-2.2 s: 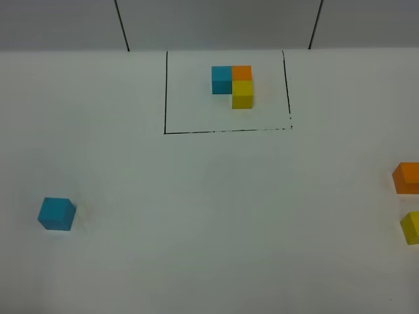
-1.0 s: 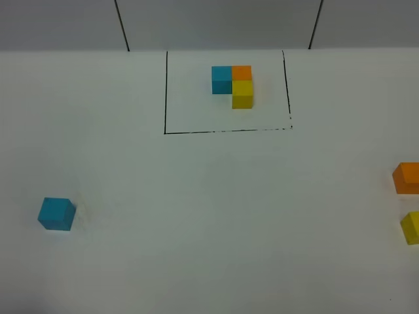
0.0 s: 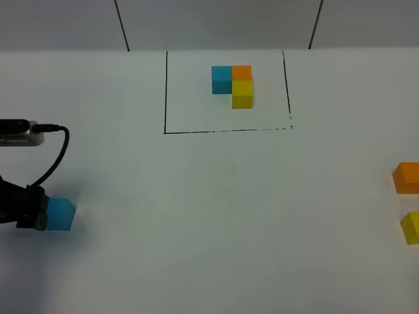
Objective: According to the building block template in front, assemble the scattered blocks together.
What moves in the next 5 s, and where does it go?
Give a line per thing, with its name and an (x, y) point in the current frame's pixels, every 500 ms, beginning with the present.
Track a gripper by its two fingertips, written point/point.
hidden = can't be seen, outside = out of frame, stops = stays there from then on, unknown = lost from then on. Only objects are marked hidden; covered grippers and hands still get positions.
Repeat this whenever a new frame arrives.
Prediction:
blue cube: (57, 214) (57, 214) (57, 214) (89, 198) (163, 161) (237, 124) (244, 142) (238, 153) stops
left gripper: (31, 227)/(0, 222) (49, 226)/(13, 222) (66, 225)/(27, 222) (104, 209)/(70, 203) (171, 174)/(153, 161) (237, 140)/(235, 118) (243, 157)/(243, 135) (236, 167)/(236, 146) (236, 170)/(236, 148) (238, 167)/(237, 141) (241, 161)/(240, 129)

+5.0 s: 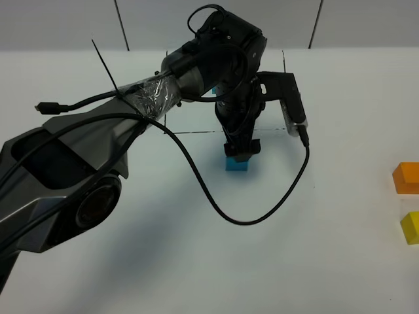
left gripper: (242, 160)/(240, 128) (178, 100)/(162, 84) (50, 130)/(23, 118) outside outside outside outside outside outside outside outside

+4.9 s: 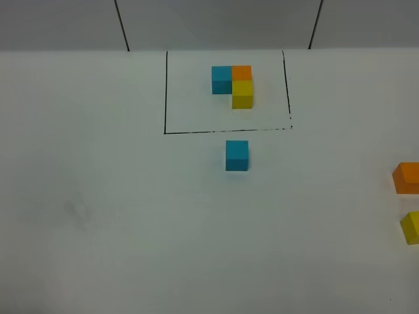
orange cube: (408, 178) (408, 178) (408, 178) (408, 178) (409, 179) (392, 171) (366, 157) (282, 149) (267, 154) (270, 155) (270, 156)
right gripper: outside (392, 195)/(379, 178) (396, 185)/(384, 170) (401, 181)/(389, 167) (403, 189)/(392, 173) (389, 183)/(384, 164) (363, 175)/(369, 150) (290, 163)/(286, 142) (274, 167)/(271, 147) (276, 168)/(273, 148) (276, 170)/(273, 149)

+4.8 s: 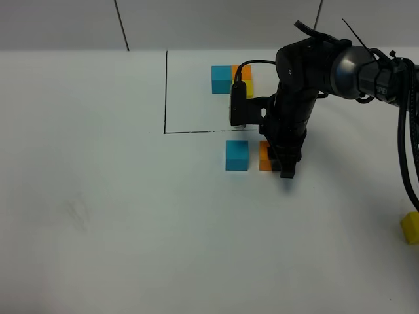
orange cube: (270, 156) (269, 156) (264, 156) (261, 156) stops
yellow cube: (416, 228) (416, 228) (416, 228) (416, 228) (416, 228) (416, 228) (416, 228) (416, 228) (416, 228) (416, 228) (407, 222)
right gripper: (276, 170)/(274, 149) (275, 170)/(272, 149) (270, 170)/(268, 149) (267, 171)/(264, 150) (267, 171)/(264, 150) (267, 170)/(264, 150) (295, 154)/(291, 133) (377, 184)/(380, 167) (413, 214)/(418, 203) (410, 229)/(418, 223) (398, 230)/(416, 228)

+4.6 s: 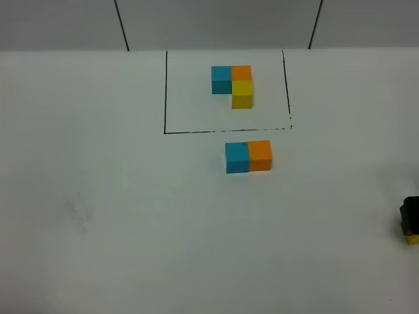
yellow cube: (416, 228) (404, 220) (392, 213) (324, 207) (287, 197) (272, 186) (268, 184) hidden hidden hidden hidden
right gripper: (408, 233)/(418, 229) (395, 229)/(414, 227) (382, 224)/(410, 225) (310, 219)/(339, 220) (273, 208)/(301, 209) (258, 197)/(286, 197) (254, 197)/(281, 195) (249, 197)/(276, 193) (248, 195)/(275, 191) (247, 194)/(275, 190) (246, 192)/(273, 189)

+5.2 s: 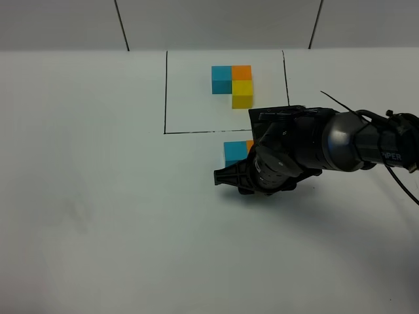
right gripper: (245, 190)/(272, 188) (245, 190)/(273, 188) (239, 187)/(277, 183) (234, 184)/(282, 179) outside outside outside outside outside outside outside

